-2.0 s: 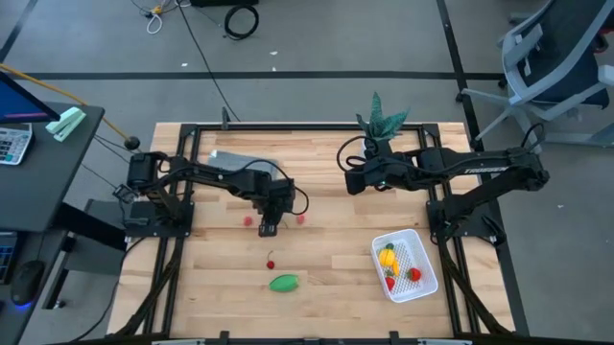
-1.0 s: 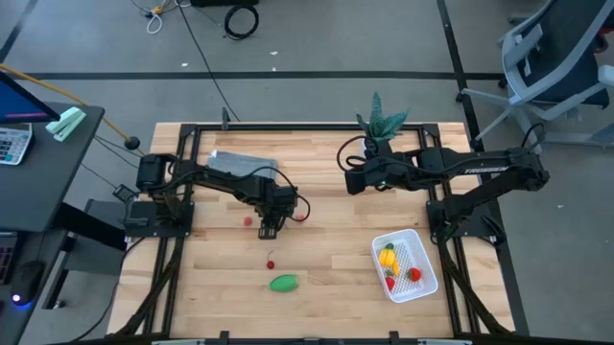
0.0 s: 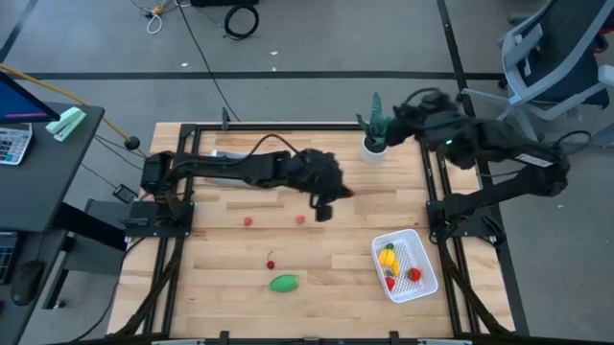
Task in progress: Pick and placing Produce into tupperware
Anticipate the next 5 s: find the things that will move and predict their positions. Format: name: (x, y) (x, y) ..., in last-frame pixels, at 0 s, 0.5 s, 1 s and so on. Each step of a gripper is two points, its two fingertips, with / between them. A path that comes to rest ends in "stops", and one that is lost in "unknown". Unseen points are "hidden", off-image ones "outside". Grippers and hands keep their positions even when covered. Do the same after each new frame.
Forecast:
dark red cherry: (350, 194) (376, 222) (398, 244) (404, 243) stops
robot's left gripper: (350, 192)/(350, 195) (412, 222)/(412, 226) (393, 240)/(394, 248) (385, 235)/(387, 245) (312, 222)/(314, 230) (301, 215)/(305, 221) (302, 218)/(306, 223) (300, 212)/(309, 223) (296, 214)/(305, 226) (302, 215)/(310, 226) (302, 217)/(310, 228)
robot's right gripper: (392, 108)/(400, 106) (414, 115)/(421, 111) (420, 123)/(428, 119) (418, 128)/(425, 124) (416, 132)/(423, 128) (412, 142)/(418, 138) (410, 159)/(416, 155) stops

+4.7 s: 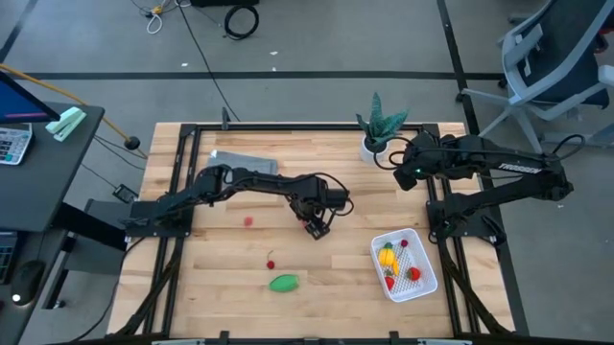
pink raspberry: (304, 222) hidden hidden (393, 238) (393, 241) (395, 246) hidden (380, 256) stops
robot's left gripper: (302, 216)/(310, 227) (303, 220)/(310, 229) (312, 226)/(315, 229) (371, 233)/(373, 236) (395, 241)/(396, 245) (394, 246)/(396, 253) (386, 250)/(389, 259) (349, 244)/(351, 251) (281, 222)/(282, 232) (240, 223)/(242, 230) (240, 222)/(242, 233)
robot's right gripper: (409, 161)/(416, 157) (409, 161)/(416, 157) (409, 161)/(416, 157) (416, 145)/(422, 140) (416, 142)/(423, 138) (415, 143)/(422, 140) (415, 144)/(422, 140) (415, 144)/(422, 140) (415, 147)/(422, 143) stops

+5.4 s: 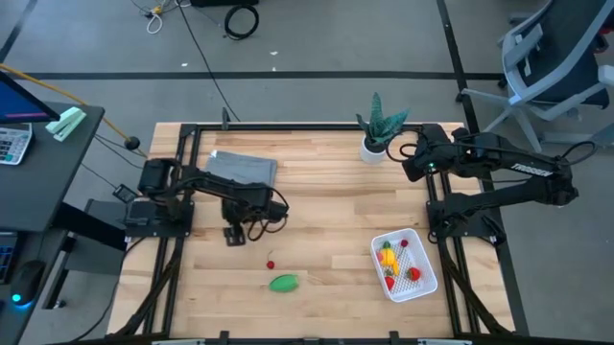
pink raspberry: (248, 221) (248, 221) (248, 221) (248, 221) (248, 221) hidden hidden hidden (333, 189) (370, 201) (398, 233)
robot's left gripper: (224, 215)/(225, 231) (231, 202)/(235, 215) (241, 200)/(247, 213) (239, 209)/(249, 216) (242, 218)/(253, 221) (245, 222)/(256, 225) (247, 222)/(257, 224) (268, 220)/(271, 221) (315, 197)/(317, 197) (373, 188)/(375, 190) (402, 244)/(403, 247)

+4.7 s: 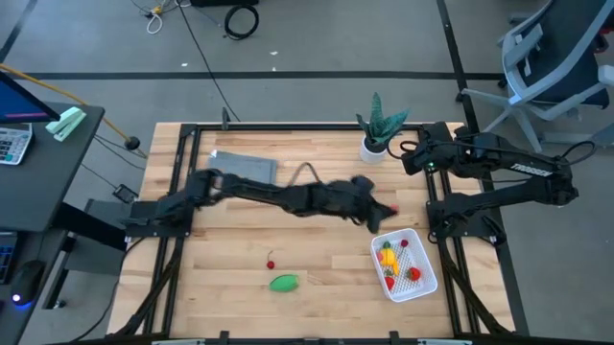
pink raspberry: (394, 209) (400, 249) (391, 245) (398, 241) (398, 241) (398, 241) (398, 241) (398, 241) (398, 241) hidden hidden
robot's left gripper: (394, 210)/(395, 212) (398, 249)/(399, 253) (389, 242)/(392, 251) (366, 226)/(369, 234) (315, 216)/(320, 225) (288, 243)/(298, 250) (267, 262)/(275, 269) (265, 244)/(275, 251) (264, 219)/(272, 226) (249, 194)/(252, 201) (235, 182)/(237, 187)
robot's right gripper: (418, 143)/(425, 140) (419, 142)/(426, 138) (418, 142)/(426, 138) (407, 158)/(413, 153) (378, 184)/(381, 177) (366, 196)/(369, 189) (364, 223)/(364, 215) (361, 243)/(360, 227) (385, 250)/(388, 239) (381, 257)/(381, 257) (373, 258)/(374, 258)

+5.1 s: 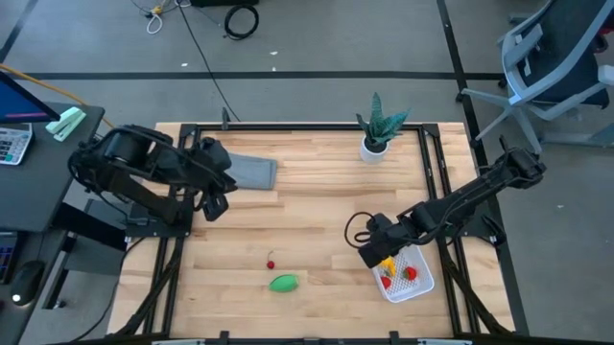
dark red cherry: hidden hidden hidden (383, 247) hidden (366, 234) stops
pink raspberry: hidden hidden hidden (377, 245) hidden (361, 234) stops
white plastic basket: (400, 265) (391, 264) (382, 263) (372, 261) (366, 258) stops
robot's left gripper: (235, 182)/(237, 187) (235, 182)/(237, 187) (236, 182)/(237, 186) (236, 183)/(237, 186) (236, 183)/(237, 186) (243, 196)/(245, 202) (256, 227)/(263, 233) (253, 258)/(264, 260) (246, 262)/(255, 262) (244, 256)/(250, 256) (263, 243)/(270, 244)
robot's right gripper: (372, 256)/(372, 256) (367, 245)/(367, 245) (362, 247)/(362, 247) (343, 244)/(343, 244) (324, 239)/(324, 239) (303, 229)/(303, 227) (316, 240)/(318, 230) (318, 238)/(319, 226) (321, 230)/(322, 218) (319, 225)/(321, 214) (316, 219)/(319, 208)

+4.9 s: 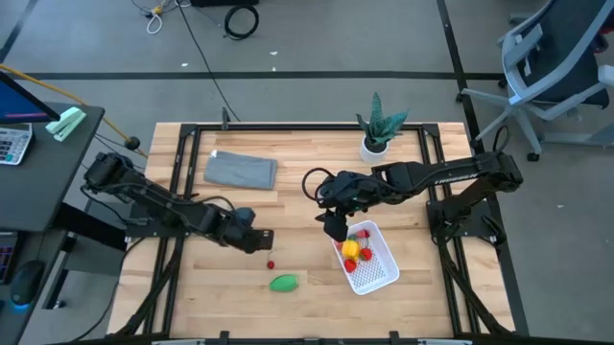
red cherry with stem: (271, 264) (271, 264) (271, 264) (271, 264) (271, 264) (271, 264) (286, 255) (323, 235) (356, 249) (358, 263) (354, 275)
robot's left gripper: (259, 244)/(266, 245) (265, 252)/(274, 253) (268, 255)/(277, 256) (263, 255)/(273, 256) (266, 259)/(275, 260) (268, 260)/(273, 260) (283, 261)/(283, 261) (327, 230)/(327, 230) (358, 240)/(358, 240) (368, 259)/(369, 261) (362, 253)/(365, 257)
robot's right gripper: (316, 219)/(319, 208) (316, 218)/(319, 208) (316, 218)/(319, 209) (316, 218)/(319, 209) (316, 218)/(319, 209) (316, 218)/(319, 209) (316, 218)/(319, 208) (296, 202)/(298, 192) (299, 170)/(300, 158) (329, 181)/(332, 171) (329, 193)/(332, 182)

